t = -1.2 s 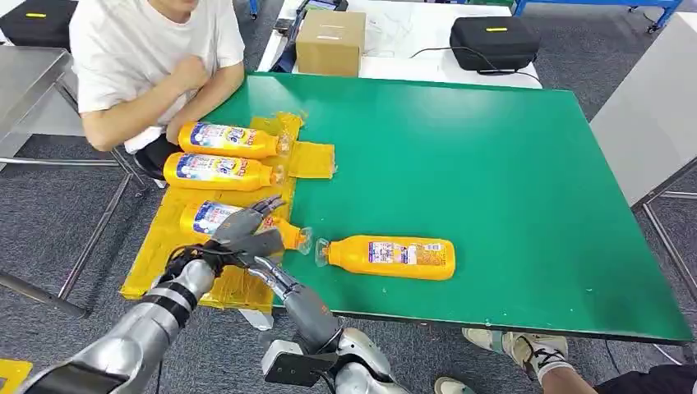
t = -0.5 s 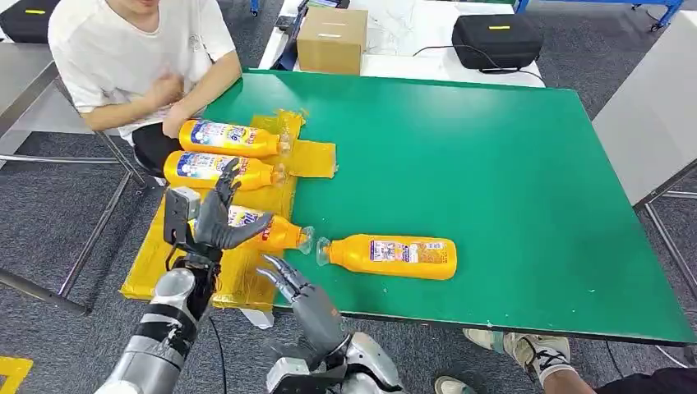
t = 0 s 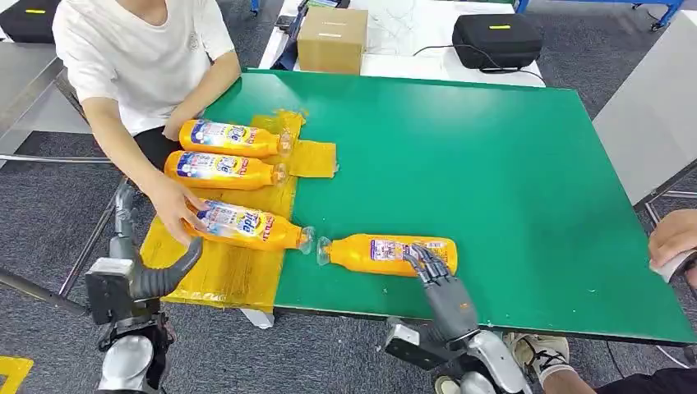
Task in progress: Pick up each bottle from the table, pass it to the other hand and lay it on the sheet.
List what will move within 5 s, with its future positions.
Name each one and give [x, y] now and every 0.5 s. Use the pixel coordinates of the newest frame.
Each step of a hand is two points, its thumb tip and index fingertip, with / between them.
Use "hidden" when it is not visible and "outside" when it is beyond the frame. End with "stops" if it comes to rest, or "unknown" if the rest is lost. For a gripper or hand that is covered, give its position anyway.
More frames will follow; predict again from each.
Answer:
orange detergent bottle: [391, 255] [391, 254] [389, 244] [387, 234] [391, 231] [386, 225] [367, 215] [323, 222] [262, 243] [243, 245] [241, 244]
orange detergent bottle: [245, 225] [210, 196] stops
left robot hand: [198, 239]/[124, 187] [185, 237]/[105, 192] [192, 231]/[114, 185] [198, 224]/[123, 178] [201, 227]/[130, 181] [215, 242]/[158, 198] [245, 275]/[219, 236] [267, 289]/[257, 256] [276, 281]/[257, 251] [278, 282]/[251, 250] [276, 279]/[246, 248]
right robot hand: [412, 307]/[405, 254] [427, 282]/[428, 233] [418, 269]/[423, 222] [408, 257]/[417, 211] [417, 262]/[425, 218] [410, 265]/[420, 221] [381, 263]/[396, 218] [342, 275]/[355, 223] [295, 298]/[302, 236] [274, 303]/[278, 240] [270, 302]/[277, 240]
human hand on the left: [207, 206]/[206, 230] [171, 182]/[180, 199] [176, 155]/[182, 169] [181, 128]/[185, 139] [184, 134]/[188, 144] [184, 136]/[188, 146] [181, 135]/[185, 145] stops
second person's hand: [692, 281]/[652, 266] [674, 305]/[635, 287] [663, 299]/[629, 279] [651, 293]/[624, 271] [666, 292]/[634, 280] [675, 292]/[640, 285] outside outside outside outside outside

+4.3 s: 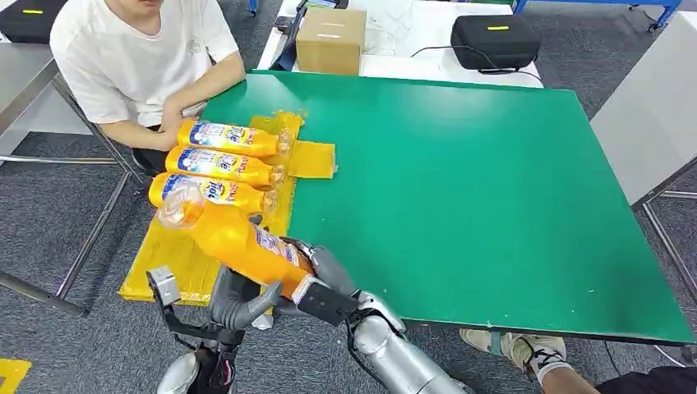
orange detergent bottle: [244, 246] [242, 245] [240, 243] [227, 224] [214, 212] [206, 223] [207, 229] [210, 231] [212, 234] stops
left robot hand: [279, 283]/[253, 250] [277, 280]/[248, 249] [274, 277]/[244, 247] [258, 253]/[217, 227] [233, 242]/[185, 206] [216, 245]/[195, 203] [218, 246]/[208, 206] [223, 245]/[218, 209] [220, 250]/[212, 211] [203, 264]/[179, 209] [186, 252]/[146, 200]
right robot hand: [276, 304]/[279, 239] [272, 303]/[277, 240] [268, 302]/[276, 240] [269, 294]/[288, 228] [328, 261]/[337, 218] [345, 254]/[343, 211] [344, 251]/[338, 206] [343, 248]/[333, 201] [342, 248]/[330, 200] [341, 253]/[331, 204] [340, 252]/[347, 198]
human hand on the left: [179, 133]/[183, 144] [179, 133]/[183, 144] [179, 133]/[183, 144] [179, 133]/[183, 144] [179, 133]/[183, 144] [179, 133]/[183, 144] [179, 133]/[184, 144] [180, 134]/[185, 145] [180, 134]/[185, 145] [179, 132]/[183, 143] [201, 79]/[210, 92]
human hand on the right: [162, 126]/[170, 143] [162, 126]/[170, 143] [162, 126]/[170, 143] [162, 126]/[170, 143] [162, 126]/[170, 143] [161, 126]/[169, 143] [163, 127]/[170, 143] [164, 128]/[171, 143] [164, 127]/[170, 141] [159, 124]/[164, 136] [149, 125]/[156, 137]

